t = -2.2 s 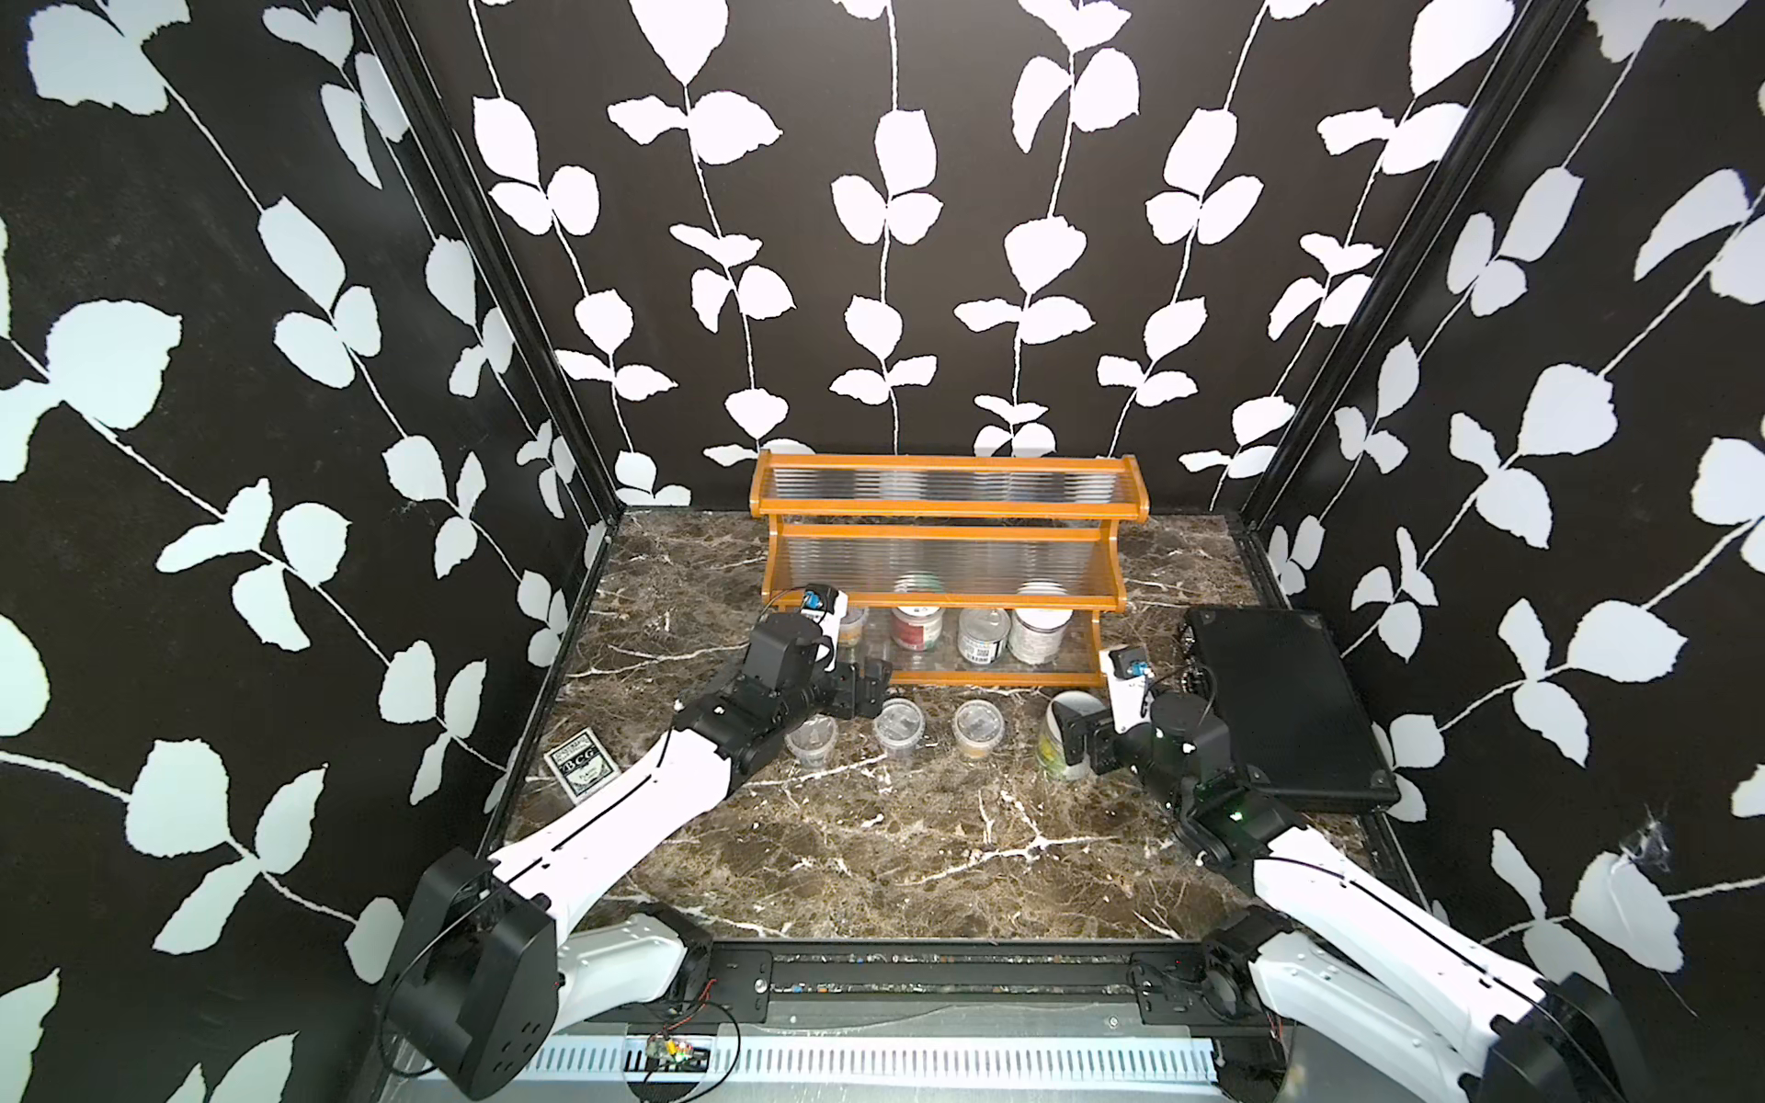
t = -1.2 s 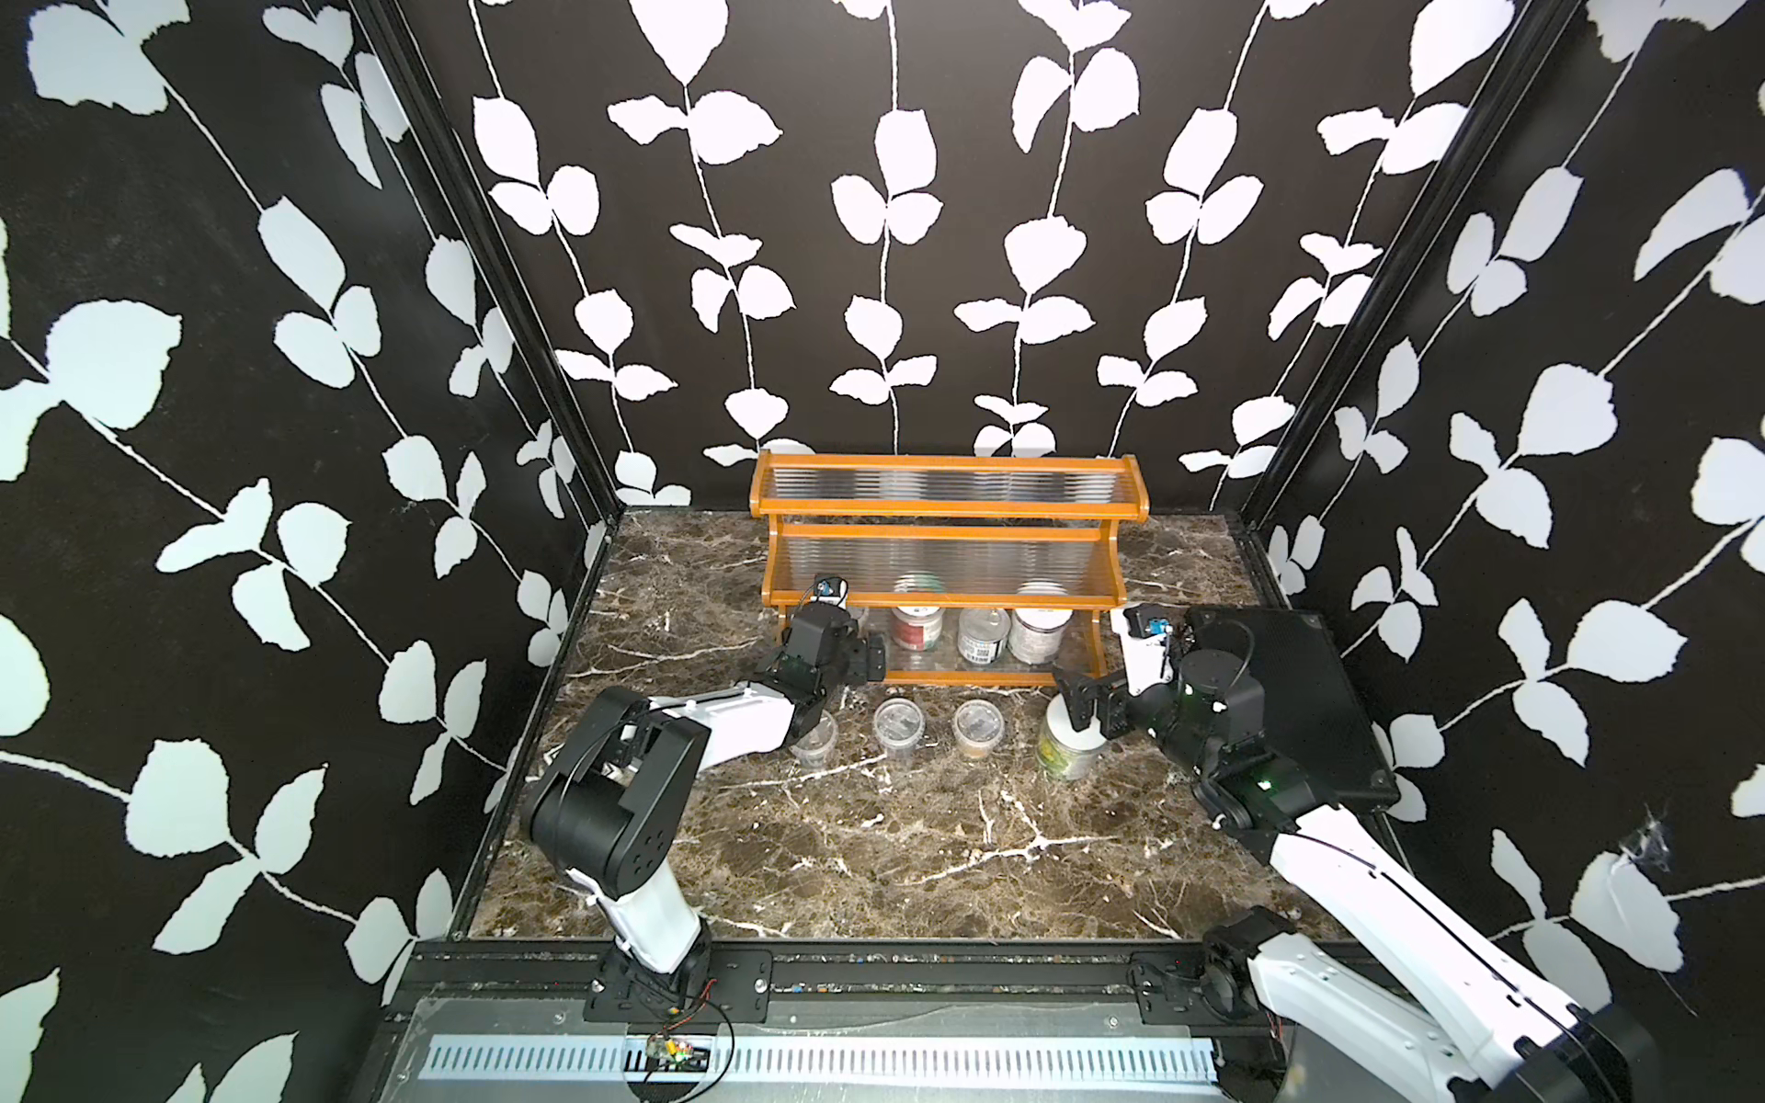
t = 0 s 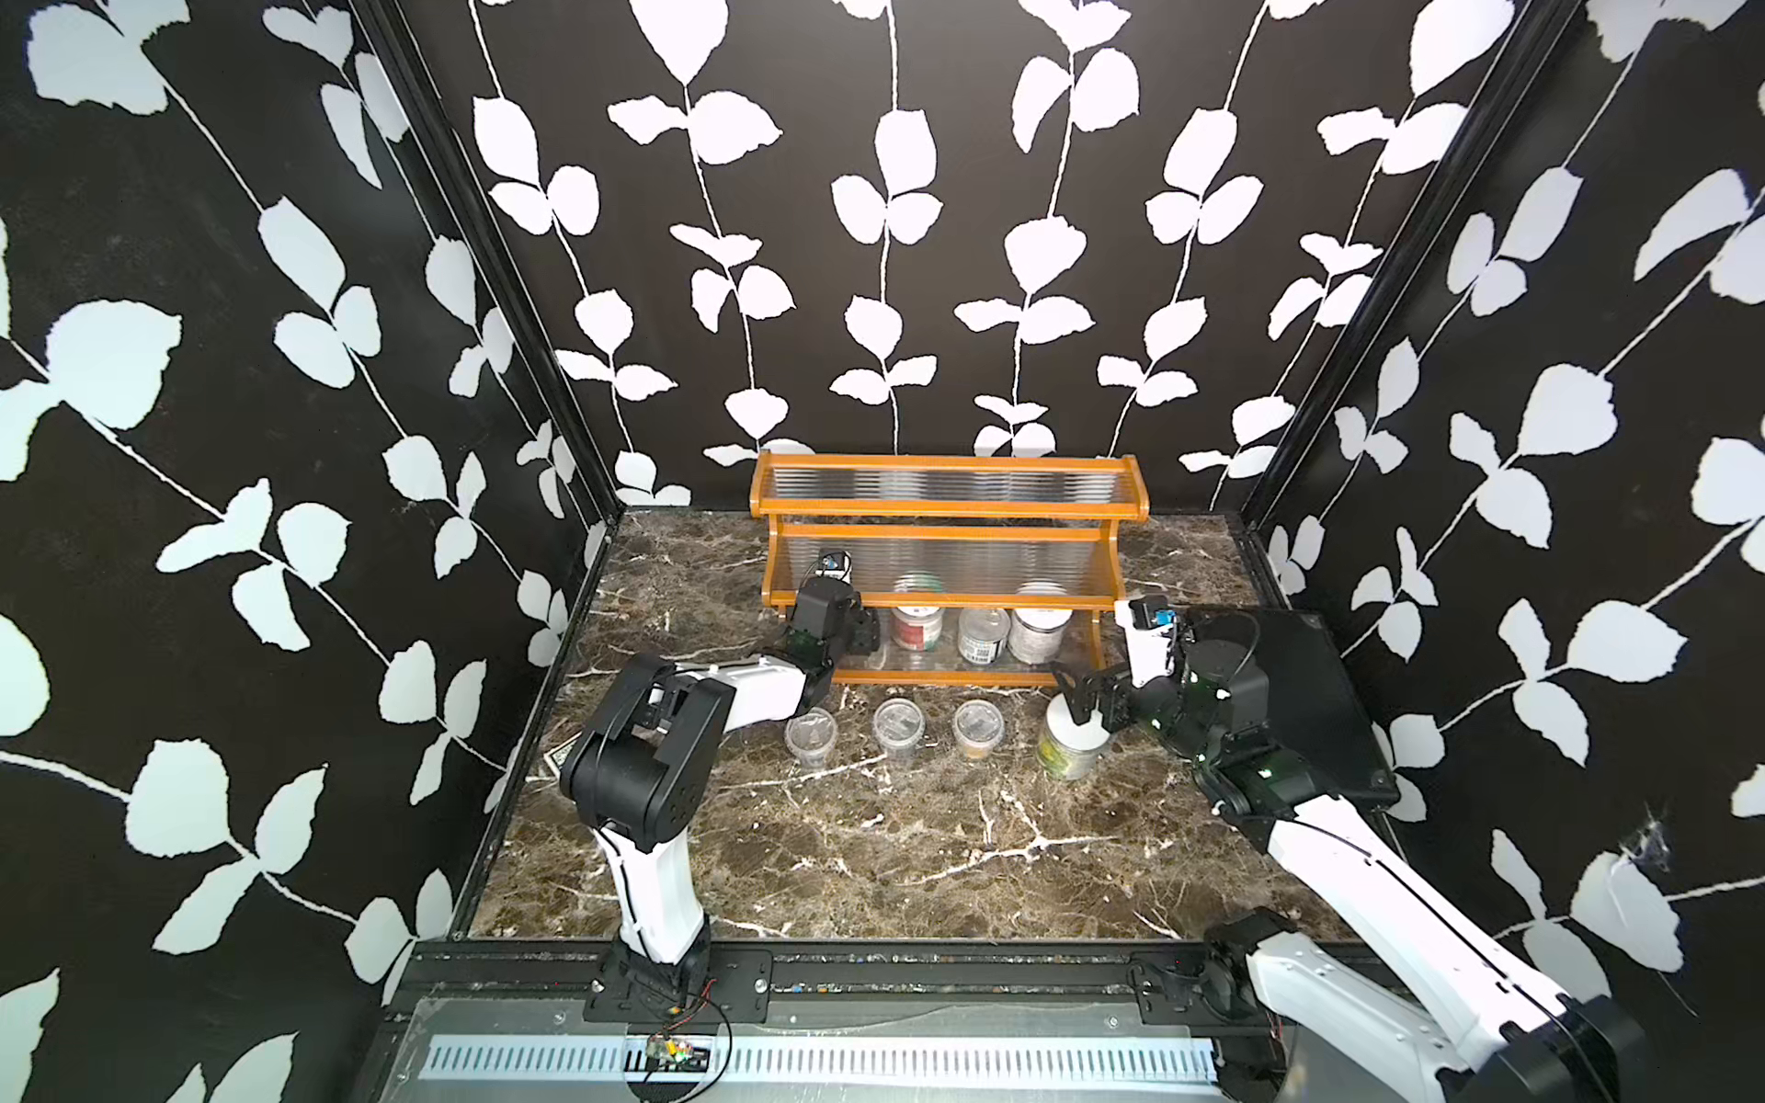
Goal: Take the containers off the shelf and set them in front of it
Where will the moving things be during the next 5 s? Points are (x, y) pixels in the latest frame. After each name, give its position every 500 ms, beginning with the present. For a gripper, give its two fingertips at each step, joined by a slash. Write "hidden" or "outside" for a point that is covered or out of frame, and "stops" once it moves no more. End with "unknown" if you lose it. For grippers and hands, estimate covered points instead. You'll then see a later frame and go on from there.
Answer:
small clear plastic tub: hidden hidden hidden (846, 645) (847, 695) (837, 773) (822, 798) (813, 811) hidden hidden hidden
robot's left gripper: (830, 605)/(874, 607) (834, 610)/(875, 613) (826, 625)/(868, 629) (830, 634)/(874, 642) (826, 679)/(875, 694) (809, 759)/(857, 778) (801, 799)/(849, 815) (788, 801)/(837, 817) (781, 800)/(841, 819) (777, 788)/(846, 811) (777, 725)/(849, 751)

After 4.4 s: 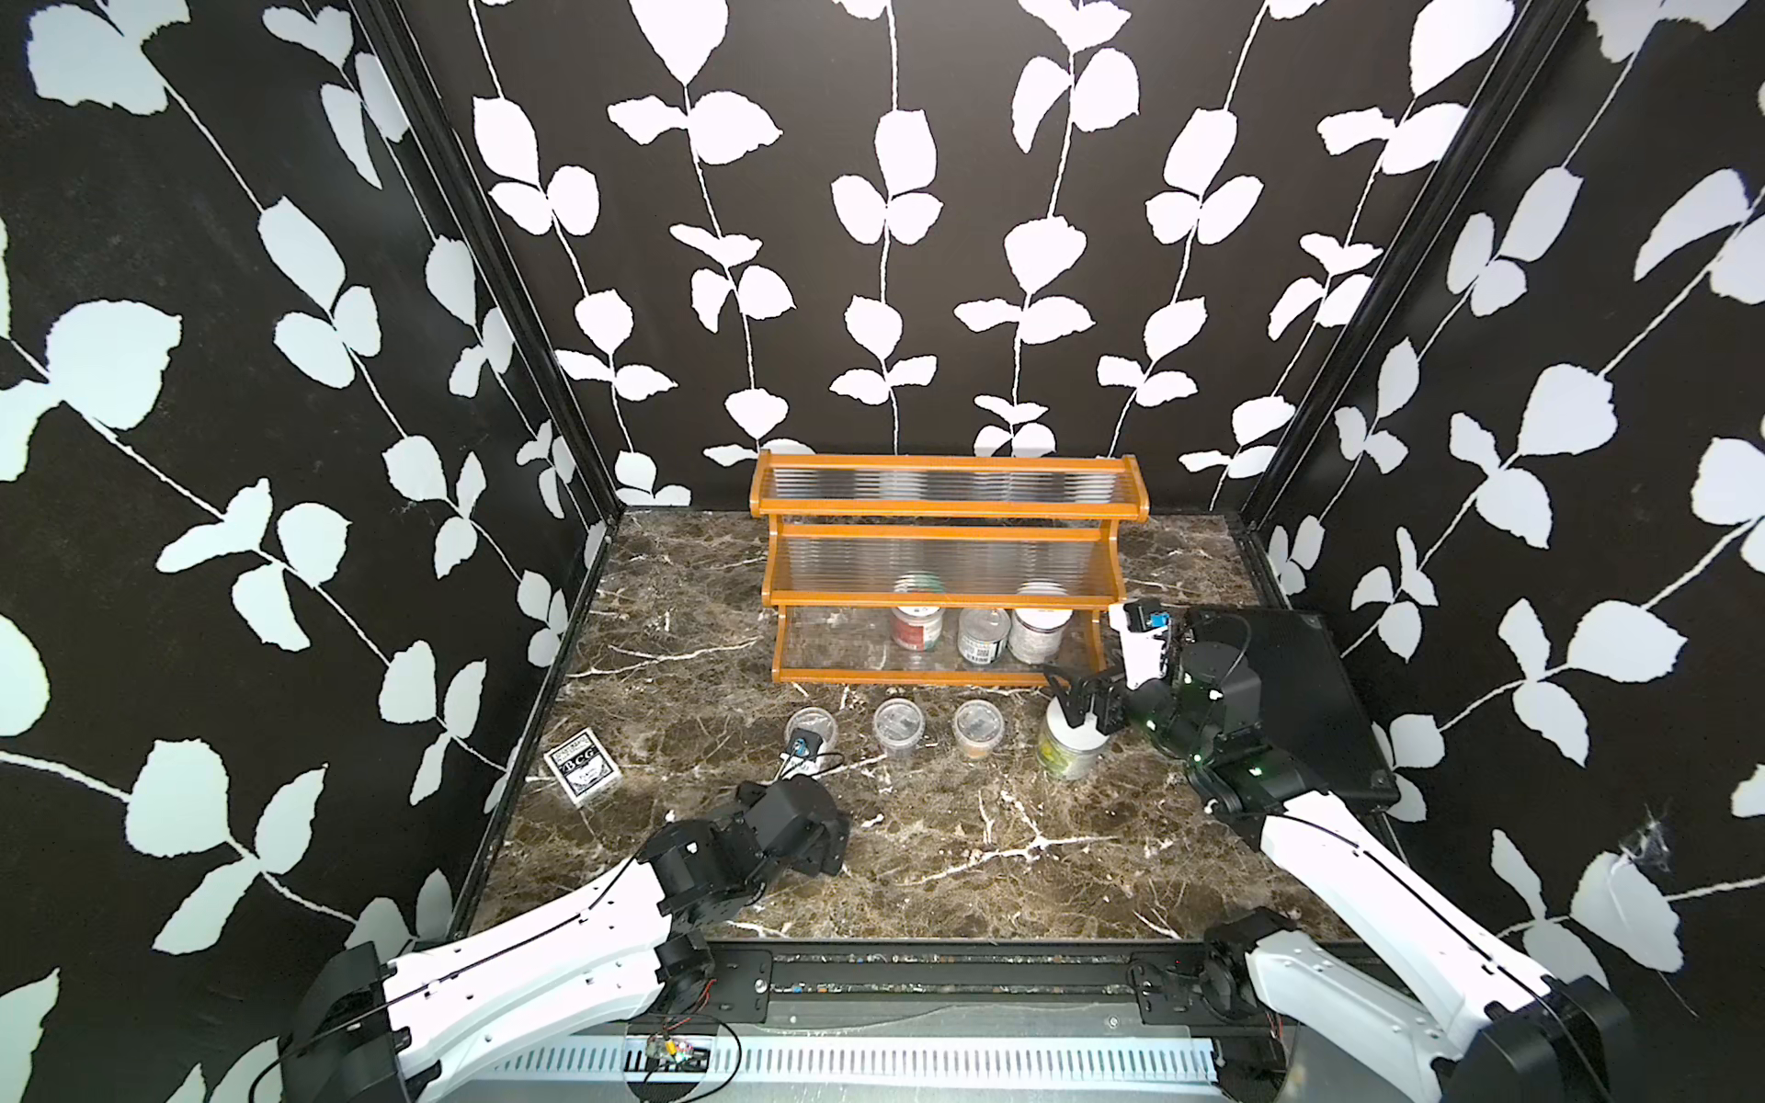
robot's left gripper: (778, 796)/(845, 817) (779, 734)/(851, 761) (828, 688)/(893, 715) (872, 651)/(934, 672) (885, 632)/(946, 645) (889, 608)/(948, 618) (891, 594)/(950, 603) (894, 591)/(953, 600) (899, 593)/(954, 601) (889, 607)/(940, 617) (886, 601)/(944, 611)

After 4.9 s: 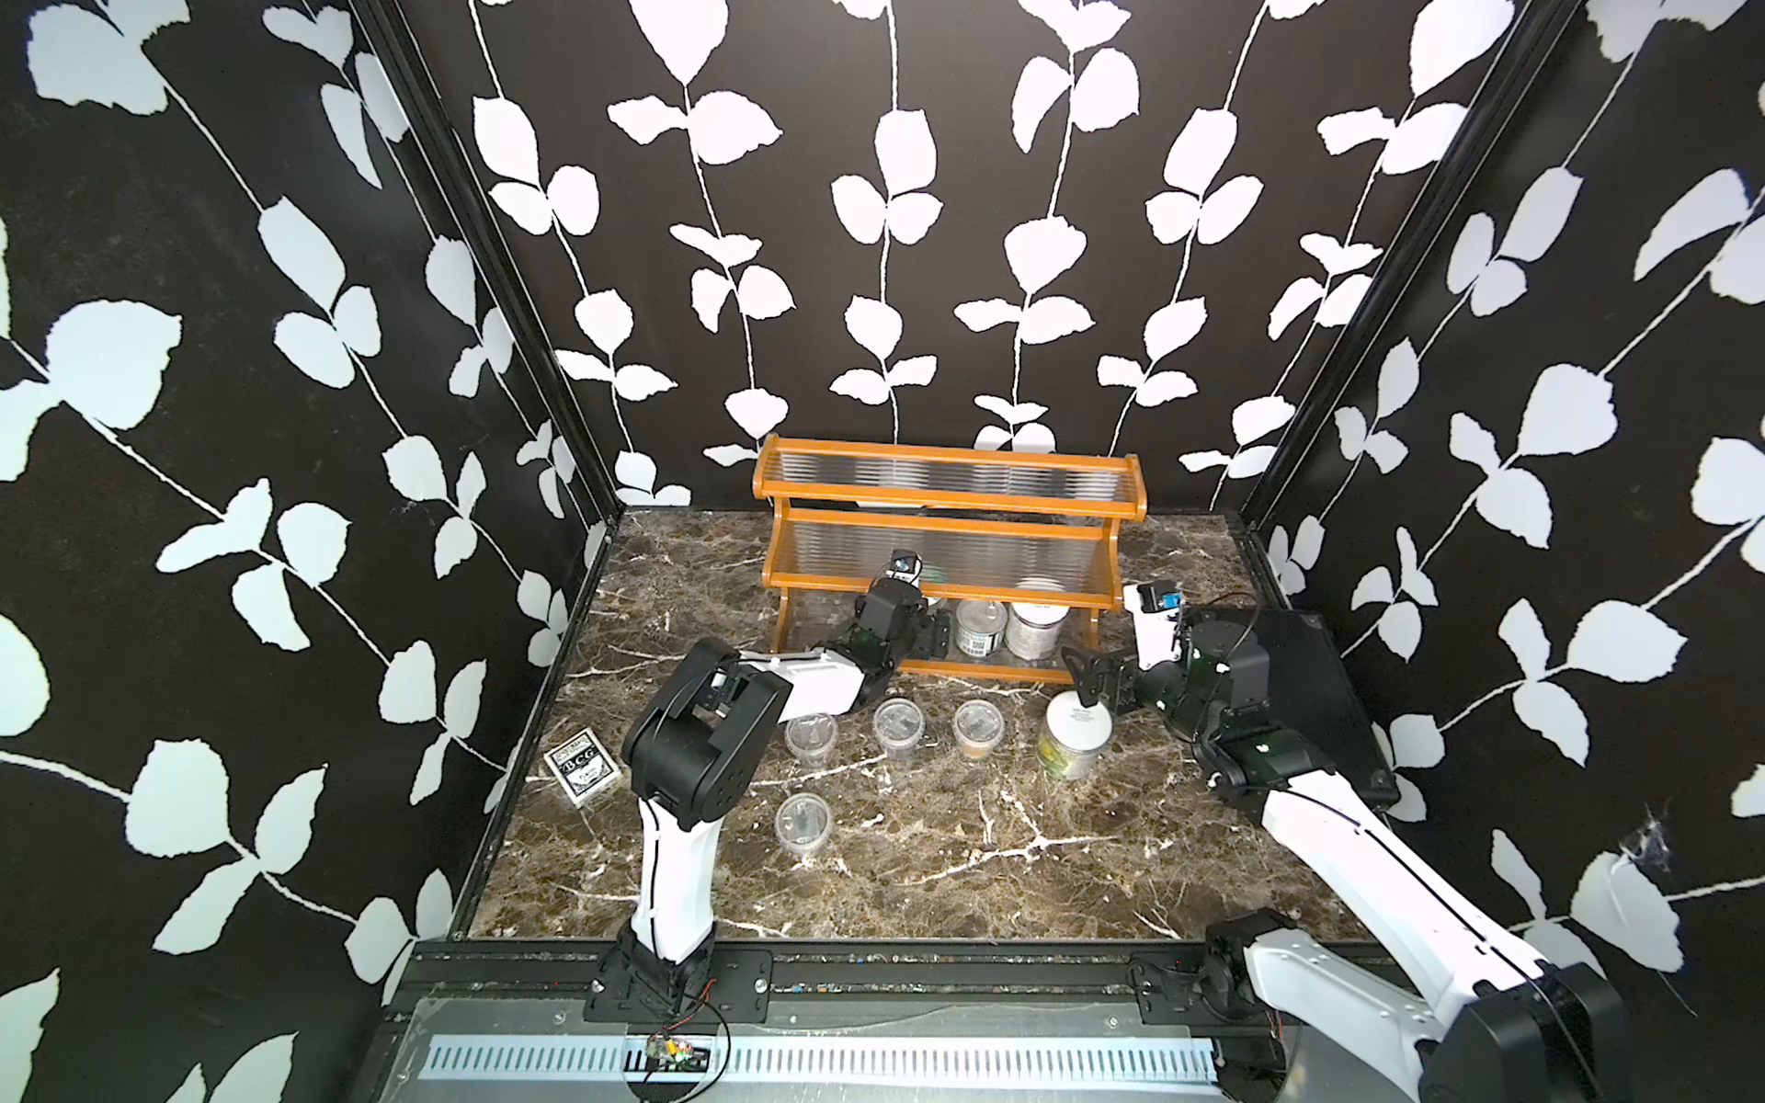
jar with red and green lid: (921, 609) (918, 608) (916, 608) (913, 607) (908, 616) (902, 626) (906, 655) (919, 761) (910, 814) stops
robot's left gripper: (886, 602)/(944, 612) (890, 588)/(949, 596) (896, 587)/(945, 593) (891, 598)/(940, 608) (881, 611)/(930, 624) (874, 603)/(925, 618) (884, 623)/(938, 651) (897, 745)/(950, 783) (883, 791)/(934, 826) stops
robot's right gripper: (1064, 651)/(1126, 634) (1064, 651)/(1126, 634) (1065, 650)/(1127, 634) (1065, 651)/(1127, 635) (1065, 651)/(1126, 635) (1062, 654)/(1122, 636) (1051, 673)/(1106, 649) (1032, 705)/(1077, 670) stops

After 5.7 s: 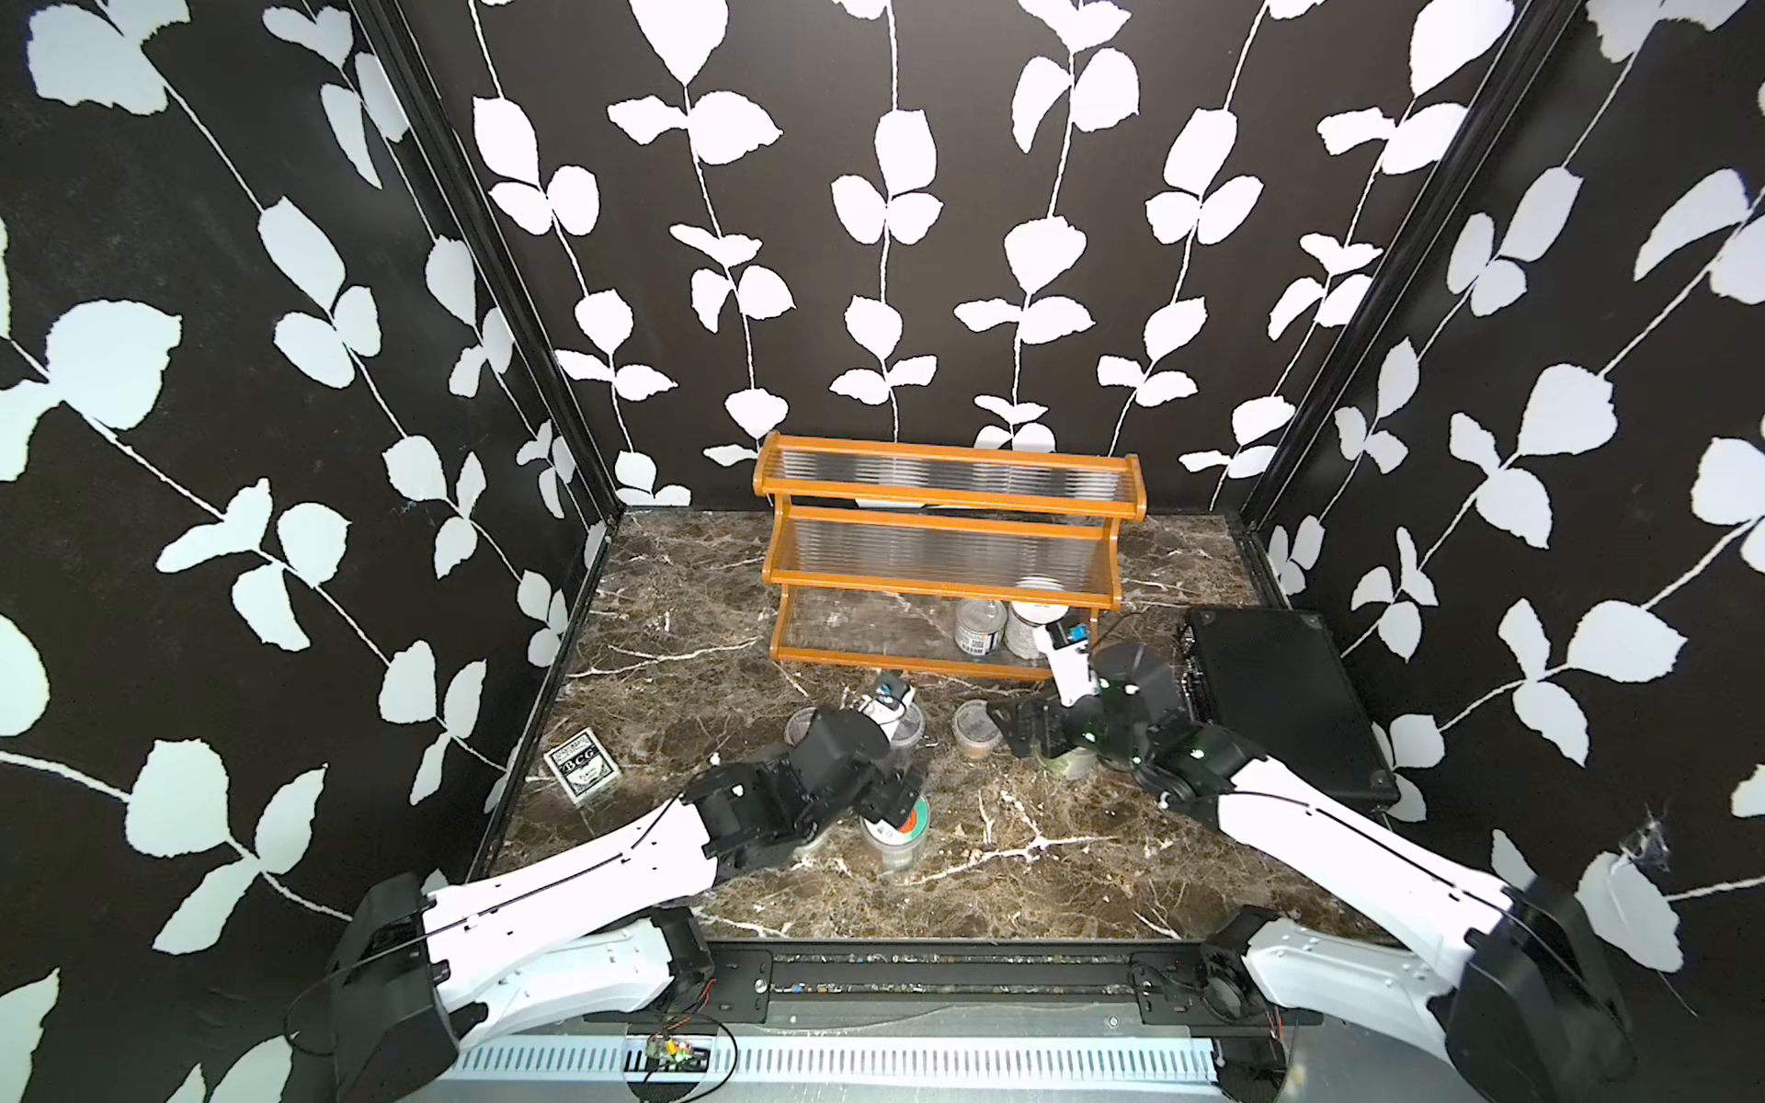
can with silver lid: (979, 623) (979, 623) (979, 623) hidden hidden hidden (971, 626) (969, 638) (977, 698) (991, 793) (985, 822)
robot's left gripper: (858, 722)/(923, 765) (826, 688)/(891, 719) (823, 691)/(888, 721) (823, 697)/(887, 727) (826, 700)/(890, 729) (826, 702)/(890, 732) (830, 703)/(894, 733) (831, 702)/(894, 732) (819, 699)/(883, 727) stops
robot's right gripper: (988, 709)/(1045, 686) (944, 653)/(1010, 646) (935, 645)/(1000, 643) (941, 622)/(1003, 624) (948, 602)/(1003, 604) (952, 601)/(1000, 603) (948, 615)/(997, 614) (946, 626)/(996, 621) (955, 691)/(1002, 665) (973, 822)/(1006, 777) (964, 832)/(996, 785)

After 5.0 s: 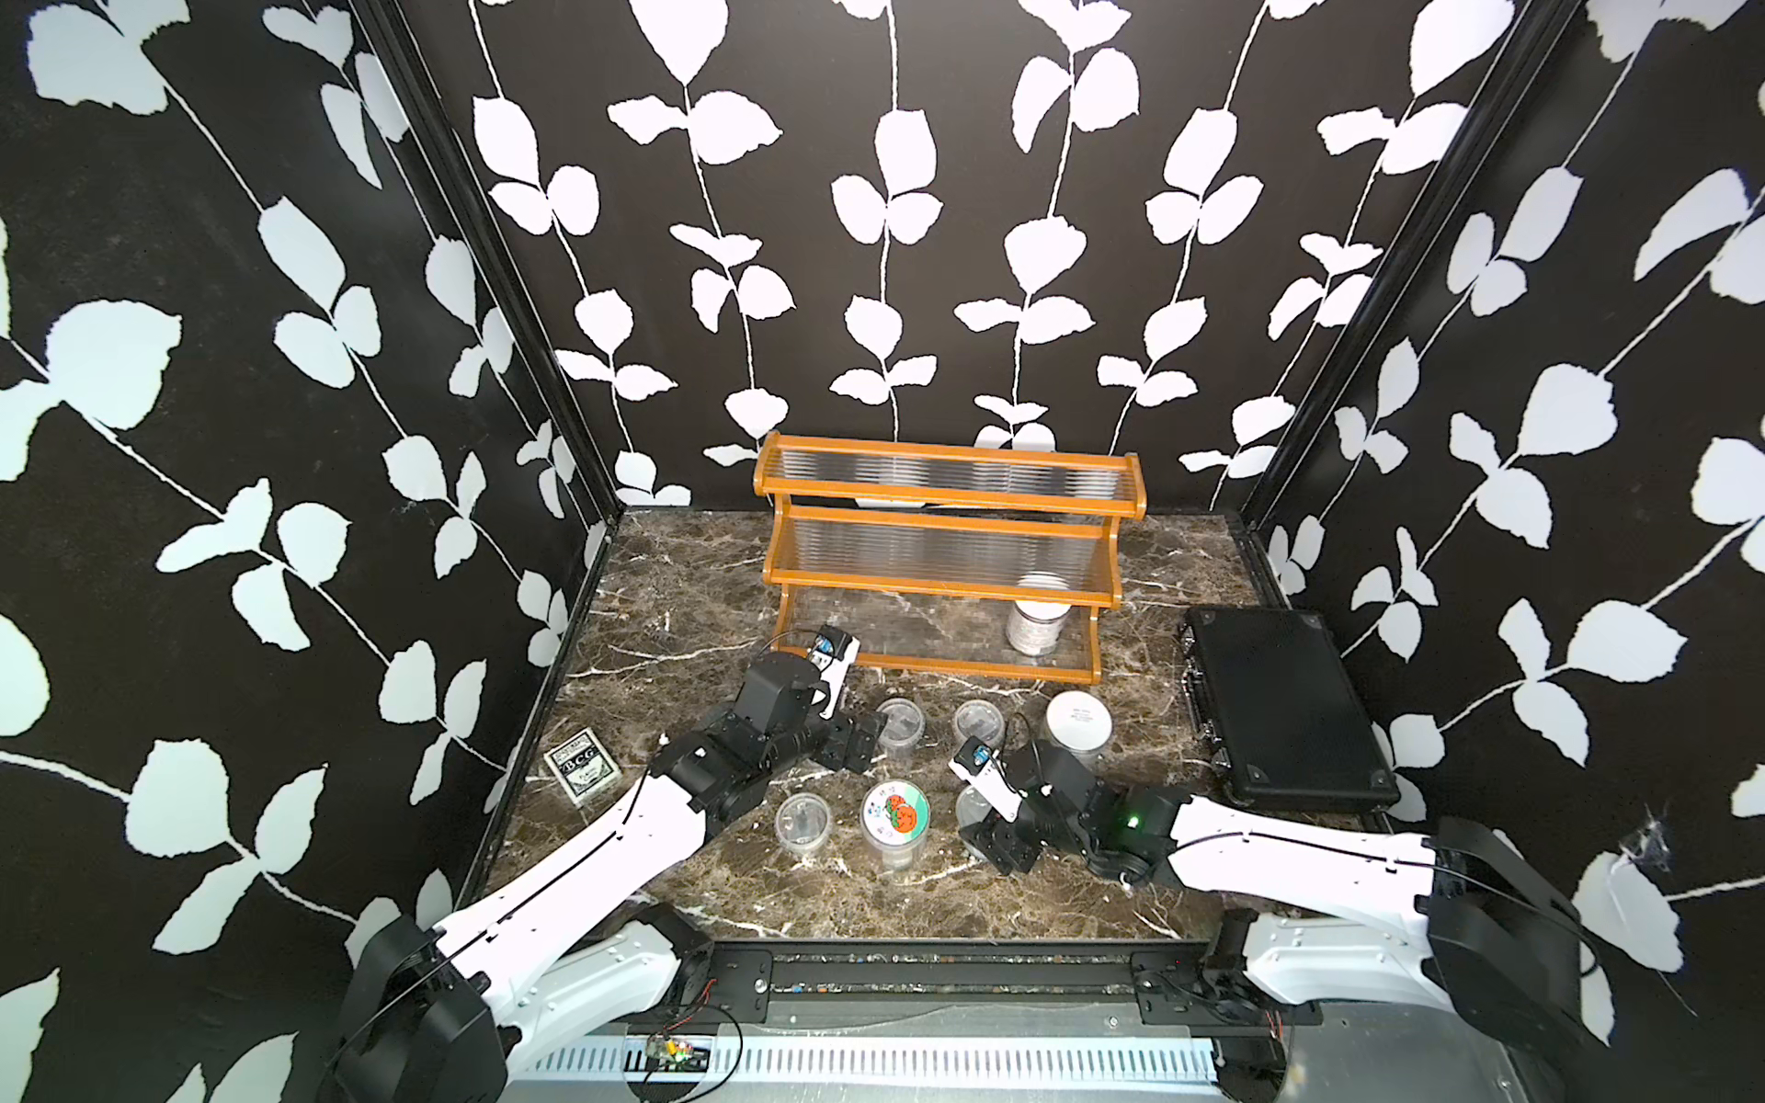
white jar: (1037, 615) (1037, 615) (1037, 615) (1037, 615) (1037, 615) (1037, 615) (1037, 615) (1034, 615) (1026, 623) (1012, 642) (1033, 702)
robot's right gripper: (964, 832)/(996, 785) (966, 840)/(999, 791) (967, 853)/(999, 801) (968, 823)/(1014, 761) (1012, 671)/(1081, 657) (1011, 621)/(1077, 622) (1006, 607)/(1070, 608) (1003, 601)/(1057, 600) (995, 613)/(1049, 608) (982, 639)/(1033, 625) (973, 700)/(1017, 660)

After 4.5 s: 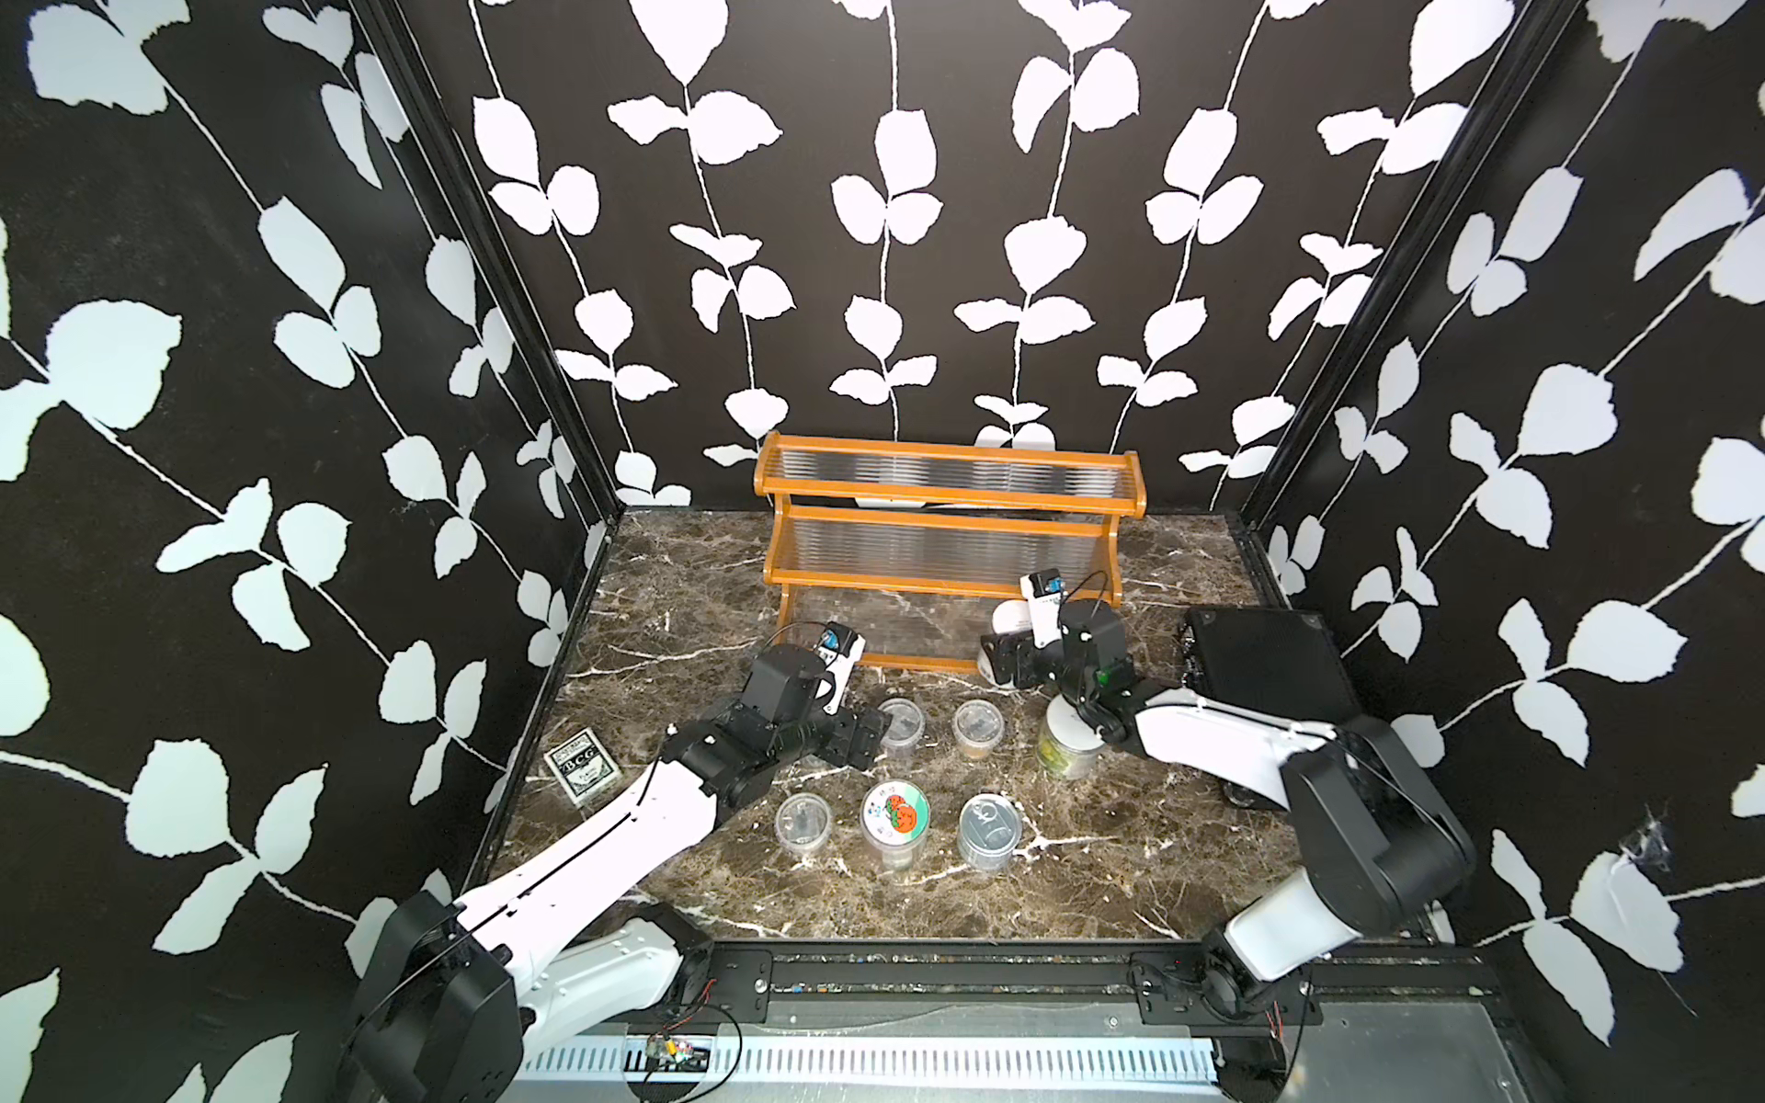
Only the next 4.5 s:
white jar: (1012, 642) (1033, 702) (1053, 761) (1071, 811) (1074, 818) (1079, 823) (1085, 834) stops
robot's left gripper: (827, 691)/(889, 720) (834, 687)/(894, 716) (864, 689)/(917, 724) (870, 694)/(921, 730) (866, 695)/(918, 732) (864, 697)/(917, 734) (863, 700)/(916, 737) (828, 677)/(886, 711) (652, 661)/(729, 656) (658, 665)/(728, 662)
robot's right gripper: (982, 639)/(1032, 625) (973, 701)/(1017, 661) (1012, 802)/(1054, 752) (1040, 825)/(1091, 787) (1044, 826)/(1098, 795) (1046, 829)/(1100, 797) (1046, 838)/(1107, 800) (1054, 751)/(1124, 715) (1165, 668)/(1243, 678) (1156, 670)/(1227, 681)

